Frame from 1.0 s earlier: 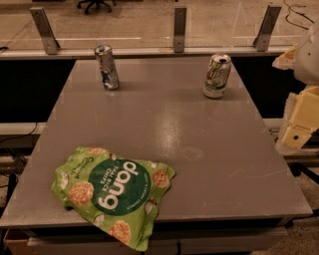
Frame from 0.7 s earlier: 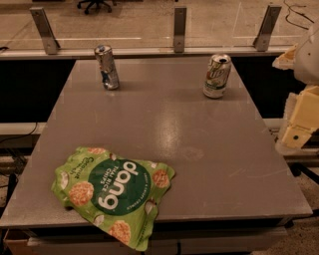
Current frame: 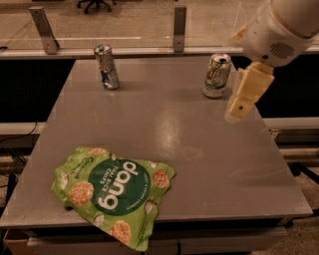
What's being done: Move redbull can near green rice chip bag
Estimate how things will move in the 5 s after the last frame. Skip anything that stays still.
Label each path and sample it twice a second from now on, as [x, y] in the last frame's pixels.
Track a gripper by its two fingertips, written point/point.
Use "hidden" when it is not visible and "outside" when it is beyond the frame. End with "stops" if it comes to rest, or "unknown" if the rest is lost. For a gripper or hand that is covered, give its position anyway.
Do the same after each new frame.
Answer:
silver and blue Red Bull can: [107, 68] [107, 68] [107, 68] [107, 68] [107, 68] [107, 68] [107, 68] [106, 68] [104, 68] [107, 65] [113, 65]
robot gripper: [230, 120]/[231, 39] [189, 100]/[193, 26] [167, 90]/[172, 20] [152, 89]/[160, 23] [131, 90]/[143, 31] [117, 87]/[133, 34] [107, 83]/[126, 36] [97, 78]/[113, 43] [88, 74]/[101, 49] [91, 68]/[103, 45] [97, 67]/[108, 45]

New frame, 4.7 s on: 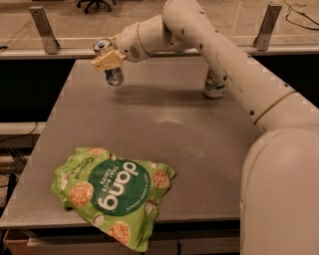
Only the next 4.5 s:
silver and blue Red Bull can: [109, 62] [115, 67] [114, 76] [109, 87] [104, 98] [101, 107] [99, 116] [97, 122] stops
robot gripper: [93, 65]/[105, 42] [99, 68]/[110, 46] [97, 77]/[108, 54] [91, 88]/[104, 65] [86, 100]/[99, 76] [85, 118]/[94, 81] [85, 136]/[89, 87] [93, 143]/[96, 86] [119, 127]/[128, 72] [137, 116]/[149, 62]

